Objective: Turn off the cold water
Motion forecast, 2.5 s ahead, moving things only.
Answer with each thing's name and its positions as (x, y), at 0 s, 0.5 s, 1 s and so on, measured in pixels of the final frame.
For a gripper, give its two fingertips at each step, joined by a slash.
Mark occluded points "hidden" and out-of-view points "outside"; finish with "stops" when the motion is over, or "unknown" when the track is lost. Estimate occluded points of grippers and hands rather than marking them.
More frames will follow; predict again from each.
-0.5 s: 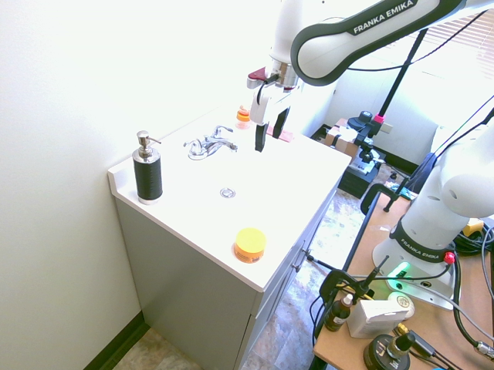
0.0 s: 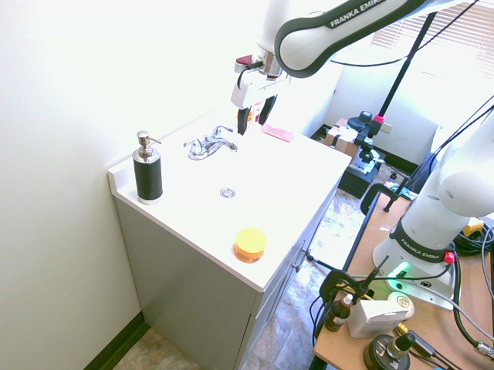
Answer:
robot gripper: (242, 135)/(261, 125) (231, 132)/(251, 121) (228, 133)/(248, 122) (231, 133)/(250, 122) (231, 129)/(250, 117) (228, 124)/(247, 111)

